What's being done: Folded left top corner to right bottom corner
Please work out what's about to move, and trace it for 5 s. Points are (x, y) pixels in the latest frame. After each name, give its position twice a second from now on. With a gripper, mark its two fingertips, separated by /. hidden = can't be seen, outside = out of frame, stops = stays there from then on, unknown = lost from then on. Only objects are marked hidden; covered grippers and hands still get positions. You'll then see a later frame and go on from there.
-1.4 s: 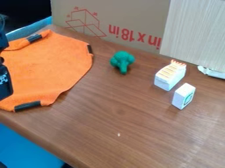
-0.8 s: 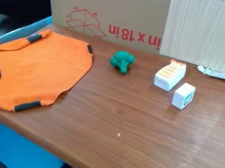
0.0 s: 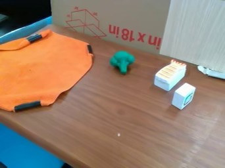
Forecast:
orange cloth: (40, 69) (40, 69) (40, 69) (40, 69) (40, 69) (40, 69) (40, 69) (40, 69) (39, 67) (39, 65) (39, 63)
black robot gripper: outside (0, 43)/(0, 35) (4, 42)/(0, 34) (11, 43)/(5, 34) (18, 44)/(11, 35) (26, 45)/(16, 35) (28, 44)/(20, 36) (29, 43)/(24, 38) (28, 41)/(25, 38) (25, 36)/(22, 34) (22, 31)/(20, 30)

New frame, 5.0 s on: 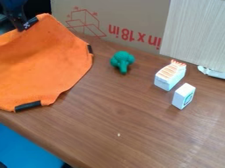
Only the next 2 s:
orange cloth: (39, 63) (41, 71) (43, 78) (41, 79) (41, 82)
black robot gripper: (22, 31)/(20, 30) (19, 52)/(17, 50) (13, 74)/(12, 71) (11, 86)/(8, 84) (13, 94)/(12, 78)

